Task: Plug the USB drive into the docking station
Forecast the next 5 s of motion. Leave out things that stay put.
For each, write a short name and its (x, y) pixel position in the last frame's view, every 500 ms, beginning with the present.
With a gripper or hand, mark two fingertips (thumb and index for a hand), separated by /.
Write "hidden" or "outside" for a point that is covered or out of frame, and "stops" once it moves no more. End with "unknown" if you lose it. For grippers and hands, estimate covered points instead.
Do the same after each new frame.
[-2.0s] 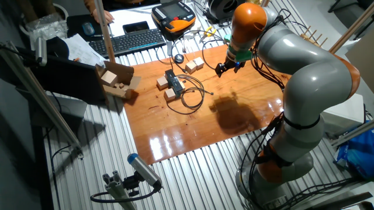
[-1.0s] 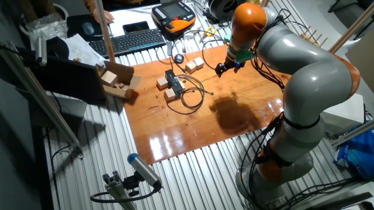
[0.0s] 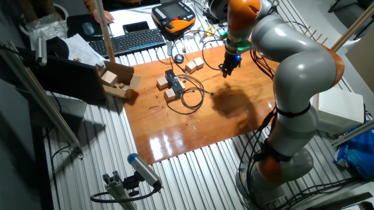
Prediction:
gripper: (223, 77)/(228, 75) (226, 76)/(226, 76) (226, 76)/(226, 76) (226, 76)/(226, 76) (226, 76)/(226, 76) (225, 76)/(225, 76) (214, 71)/(214, 71) (208, 66)/(208, 66) stops

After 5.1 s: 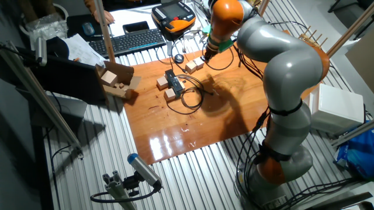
gripper: (206, 62)/(206, 62) (201, 58)/(201, 58) (198, 60)/(201, 58) (197, 60)/(201, 58) (195, 59)/(199, 57) (195, 59)/(199, 57) (195, 59)/(198, 57) (194, 59)/(198, 57) (193, 61)/(196, 59) stops

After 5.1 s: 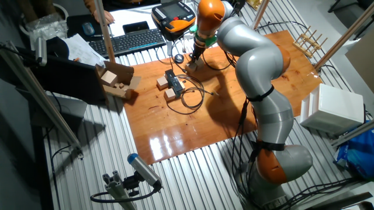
small white USB drive: (195, 63) (195, 63) (194, 63) (194, 62) (194, 60) (192, 59) (186, 58) (183, 61) stops
gripper: (192, 62)/(195, 59) (192, 62)/(195, 60) (193, 61)/(194, 61) (193, 61)/(194, 60) (194, 58)/(195, 57) (193, 56)/(194, 56) (189, 57)/(190, 57) (185, 57)/(186, 57) stops

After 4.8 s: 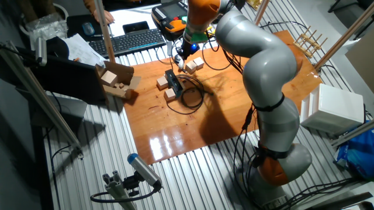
small white USB drive: (181, 62) (182, 64) (179, 69) (176, 74) (174, 77) (173, 80) stops
gripper: (183, 59)/(184, 59) (183, 59)/(184, 59) (181, 63)/(182, 63) (177, 69)/(178, 69) (174, 74)/(176, 73) (175, 78)/(176, 78) (175, 81)/(177, 81) stops

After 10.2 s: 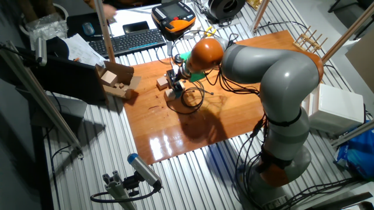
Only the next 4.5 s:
human hand: (116, 13)/(114, 19) (161, 42)/(164, 48) (174, 58)/(172, 64) (175, 60)/(172, 65) (175, 60)/(172, 66) stops
gripper: (175, 81)/(176, 80) (175, 78)/(176, 78) (175, 72)/(176, 71) stops

